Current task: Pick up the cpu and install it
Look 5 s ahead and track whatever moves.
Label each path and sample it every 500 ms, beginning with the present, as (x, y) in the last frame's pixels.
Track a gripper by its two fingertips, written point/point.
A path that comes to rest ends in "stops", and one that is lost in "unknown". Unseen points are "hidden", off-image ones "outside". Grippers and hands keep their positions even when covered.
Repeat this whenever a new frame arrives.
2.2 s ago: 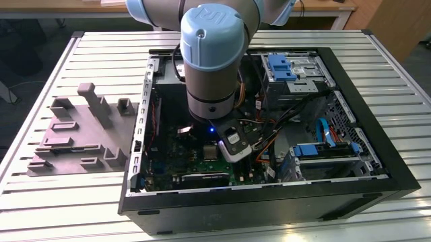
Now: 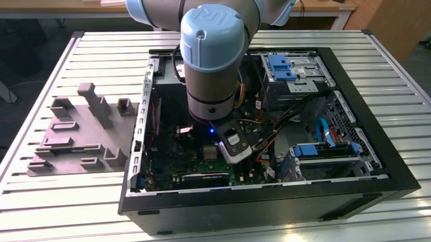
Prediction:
gripper: (223, 155)/(203, 156) (223, 154)/(203, 155) (219, 154)/(207, 154) (215, 154)/(211, 154) (213, 154)/(213, 154) (213, 154)/(213, 154) (213, 154)/(213, 154) (213, 154)/(213, 154) (213, 152)/(213, 152) (213, 150)/(213, 150) (213, 148)/(213, 148)

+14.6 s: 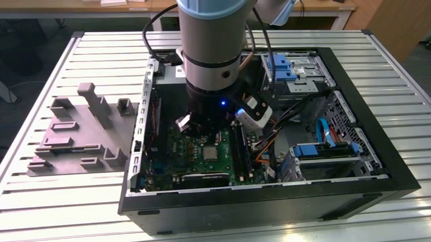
gripper: (213, 142)/(212, 142) (212, 141)/(212, 141) (210, 136)/(210, 136) (209, 134)/(209, 134) (208, 135)/(208, 135) (207, 135)/(207, 135) (207, 136)/(207, 136) (207, 136)/(207, 136) (210, 136)/(210, 136) (215, 135)/(215, 135) (219, 134)/(218, 134)

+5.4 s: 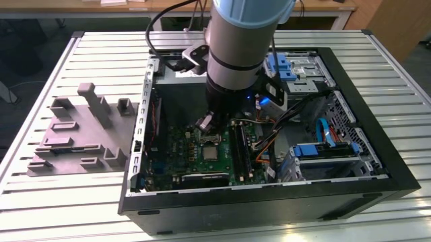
gripper: (221, 133)/(221, 133) (223, 131)/(223, 131) (225, 130)/(225, 130) (226, 129)/(225, 129) (225, 129)/(225, 130) (226, 130)/(226, 130) (227, 129)/(227, 129) (227, 127)/(227, 127) (228, 126)/(228, 126) stops

